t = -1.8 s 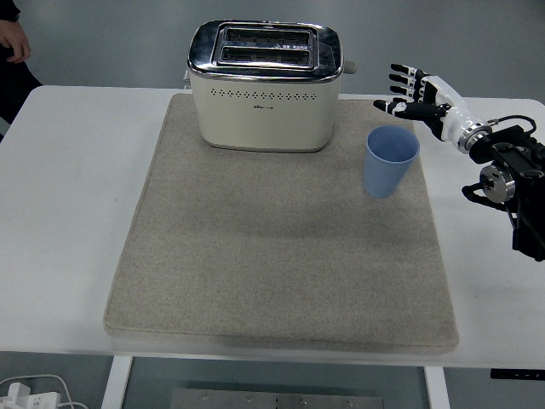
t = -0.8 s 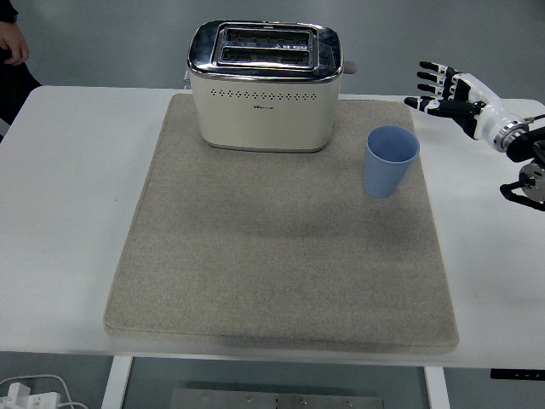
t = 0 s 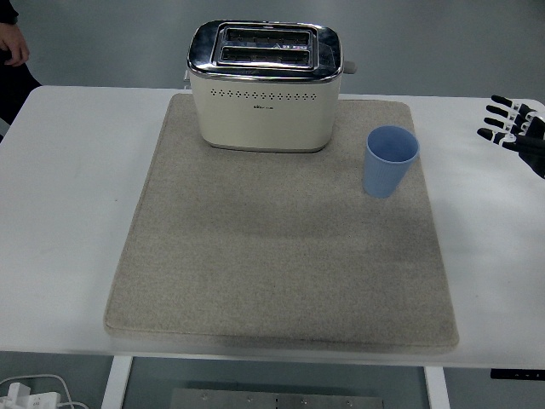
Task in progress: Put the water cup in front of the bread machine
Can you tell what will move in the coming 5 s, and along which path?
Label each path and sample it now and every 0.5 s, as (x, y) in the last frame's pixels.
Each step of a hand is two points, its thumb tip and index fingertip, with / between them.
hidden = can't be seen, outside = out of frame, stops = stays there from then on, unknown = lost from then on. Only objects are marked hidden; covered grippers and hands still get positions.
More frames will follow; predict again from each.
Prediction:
black and white robot hand: (479, 131)/(492, 98) (482, 153)/(496, 119) (471, 159)/(484, 125) (467, 158)/(478, 124) (450, 157)/(456, 120) (429, 161)/(434, 119) (417, 173)/(422, 129) (406, 177)/(413, 131) (390, 177)/(402, 130) (376, 174)/(387, 127) (370, 172)/(379, 125)
human hand: (6, 63)/(16, 66) (4, 64)/(14, 66) (3, 61)/(14, 63) (4, 60)/(15, 63) (4, 61)/(15, 64) (7, 57)/(18, 59) (17, 44)/(26, 45) outside outside outside outside

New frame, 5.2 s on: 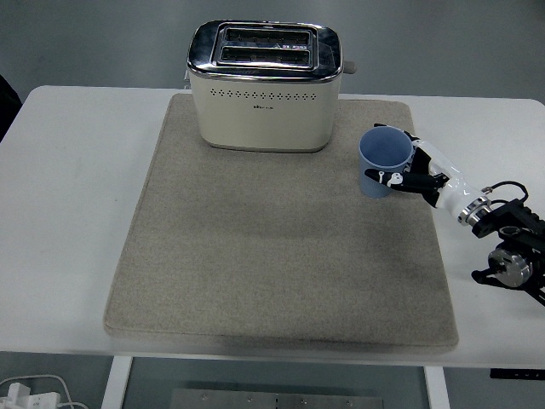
blue plastic cup: (383, 161) (380, 161) (380, 162) (381, 163) (382, 162) (375, 158) (350, 153) (315, 151) (279, 152) (262, 163) (261, 164)
black and white robot hand: (366, 172)/(376, 125) (360, 173)/(370, 126) (360, 176)/(371, 135) (361, 176)/(373, 138) (363, 174)/(375, 136) (356, 169)/(369, 132) (330, 165)/(344, 126) (296, 164)/(311, 123) (260, 166)/(275, 124) (244, 178)/(258, 134) (244, 179)/(257, 135)

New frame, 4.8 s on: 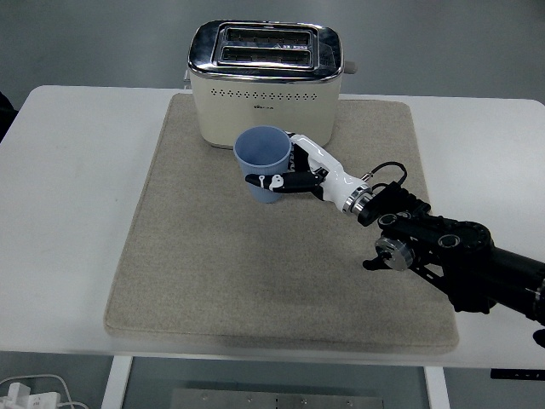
blue plastic cup: (263, 163) (259, 165) (262, 169) (264, 172) (266, 173) (267, 173) (267, 174) (269, 174) (270, 173) (273, 174) (276, 175)
black and white robot hand: (246, 178)/(259, 134) (242, 181)/(255, 136) (245, 182)/(258, 139) (247, 184)/(259, 141) (248, 185)/(260, 142) (249, 185)/(260, 139) (249, 187)/(258, 136) (249, 188)/(257, 137) (250, 186)/(259, 135) (253, 187)/(261, 136) (255, 188)/(263, 137)

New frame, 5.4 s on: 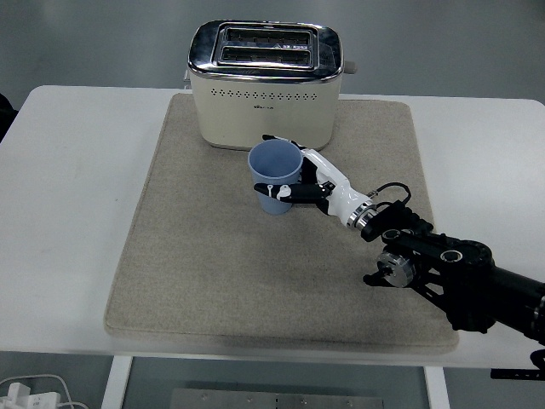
blue plastic cup: (275, 176) (280, 174) (284, 173) (284, 173) (283, 175) (285, 176) (289, 176) stops
black and white robot hand: (255, 187)/(263, 136) (264, 186)/(272, 136) (272, 185)/(280, 135) (272, 184)/(281, 134) (276, 190)/(286, 139) (287, 193)/(298, 143) (297, 191)/(306, 143) (303, 191)/(312, 144) (313, 188)/(322, 142) (340, 174)/(350, 129) (409, 155)/(422, 113)

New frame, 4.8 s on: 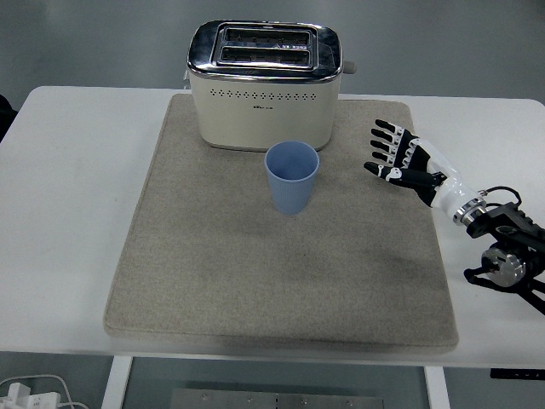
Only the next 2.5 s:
black and white robot hand: (365, 165)/(376, 122) (458, 143)/(473, 104) outside outside outside outside

